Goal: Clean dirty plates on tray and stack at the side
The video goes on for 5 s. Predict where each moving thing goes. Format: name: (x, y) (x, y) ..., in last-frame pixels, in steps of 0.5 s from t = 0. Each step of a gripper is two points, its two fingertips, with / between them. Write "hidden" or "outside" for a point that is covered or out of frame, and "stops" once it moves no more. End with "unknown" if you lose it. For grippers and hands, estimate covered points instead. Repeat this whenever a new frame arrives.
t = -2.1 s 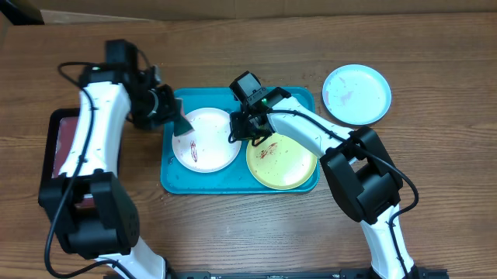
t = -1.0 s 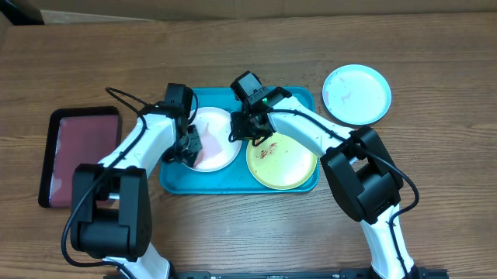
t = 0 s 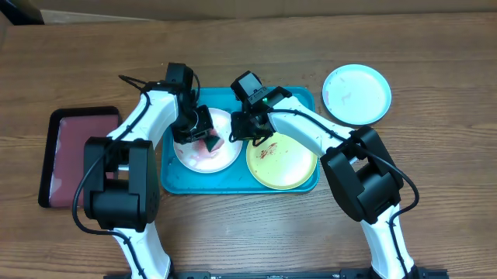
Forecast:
white plate: (207, 140) (209, 138) (198, 112) (185, 85) (193, 76) (248, 67) (384, 57) (364, 86) (357, 95) stops
green and pink sponge: (210, 138) (142, 128) (85, 141) (75, 158) (82, 162) (82, 162) (85, 160) stops
robot's left gripper: (204, 136)/(204, 136) (147, 135)/(147, 135) (63, 148)/(63, 148) (76, 161)/(76, 161) (78, 161)/(78, 161) (79, 161)/(79, 160) (82, 158)/(83, 158) stops
robot's right gripper: (242, 134)/(242, 134) (242, 135)/(242, 135) (243, 87)/(243, 87) (205, 70)/(205, 70) (212, 61)/(212, 61) (288, 58)/(288, 58) (417, 75)/(417, 75) (375, 84)/(392, 93) (302, 112)/(321, 111) (308, 140)/(324, 142) (298, 164)/(315, 170)

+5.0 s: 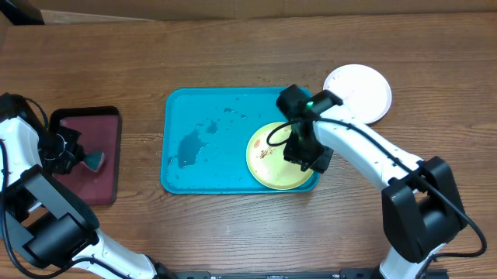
yellow plate: (282, 156) (282, 156) (278, 153) (253, 155) (247, 155) (242, 144) (240, 144) (239, 144) (238, 145) (235, 134) (226, 90)
green and pink sponge: (86, 160) (86, 160) (88, 158) (101, 136) (164, 115) (234, 129) (230, 134) (222, 139) (213, 143) (165, 117) (89, 152)
robot's left gripper: (83, 158)/(83, 157) (83, 158)/(83, 157) (84, 156)/(84, 156) (96, 137)/(96, 137) (161, 114)/(161, 114) (234, 126)/(234, 126) (236, 122)/(236, 122) (242, 141)/(243, 141) (202, 145)/(202, 145) (156, 113)/(156, 113) (80, 152)/(80, 152)
robot's right gripper: (298, 163)/(316, 169) (303, 172)/(317, 178) (299, 170)/(311, 174) (286, 158)/(288, 158) (281, 152)/(282, 152) (276, 143)/(276, 143) (278, 143)/(278, 143) (278, 144)/(278, 144) (274, 147)/(274, 147) (272, 131)/(272, 131) (257, 82)/(257, 82)

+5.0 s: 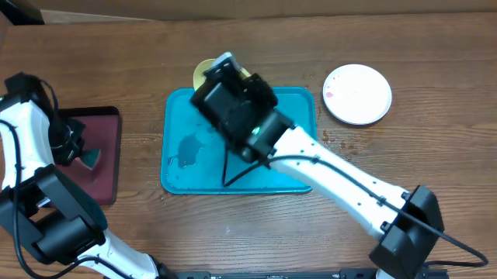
yellow plate: (225, 87) (220, 99) (235, 96) (273, 86) (377, 64) (367, 92) (357, 93) stops
robot's left gripper: (79, 154)/(79, 154) (76, 161)/(85, 142) (62, 146)/(75, 118) (60, 141)/(75, 104) stops
robot's right gripper: (255, 81)/(255, 81) (237, 88)/(237, 88) (253, 77)/(253, 77) (302, 81)/(302, 81) (423, 86)/(423, 86) (396, 99)/(400, 102) (364, 109)/(383, 122) (374, 154)/(414, 168) (377, 170)/(419, 183) (357, 151)/(398, 142) (340, 166)/(378, 148)

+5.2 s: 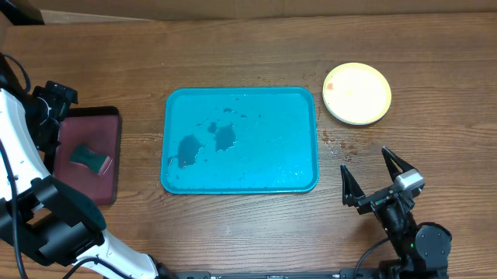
robot's left gripper: (61, 141)/(76, 104) (61, 141)/(76, 104) (61, 141)/(76, 104) (61, 141)/(76, 104) (71, 152)/(91, 116) (91, 135)/(128, 110) (118, 151)/(155, 137) (129, 166)/(166, 156) (133, 166)/(173, 161) stops
robot's right gripper: (343, 164)/(383, 148) (357, 159)/(398, 154) stops

